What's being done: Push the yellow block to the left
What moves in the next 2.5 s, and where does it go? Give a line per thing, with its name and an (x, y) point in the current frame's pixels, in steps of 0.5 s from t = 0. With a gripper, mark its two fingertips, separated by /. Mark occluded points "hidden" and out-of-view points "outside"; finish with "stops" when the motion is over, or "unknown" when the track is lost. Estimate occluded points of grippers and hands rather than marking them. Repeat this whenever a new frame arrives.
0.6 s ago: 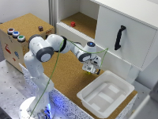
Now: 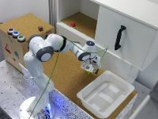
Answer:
yellow block: (88, 72) (88, 72) (88, 72) hidden hidden (82, 67)
gripper: (91, 67)/(91, 67) (92, 68)/(92, 68) (91, 68)/(91, 68) (90, 69)/(90, 69) (88, 67)/(88, 67) (85, 64)/(85, 64)

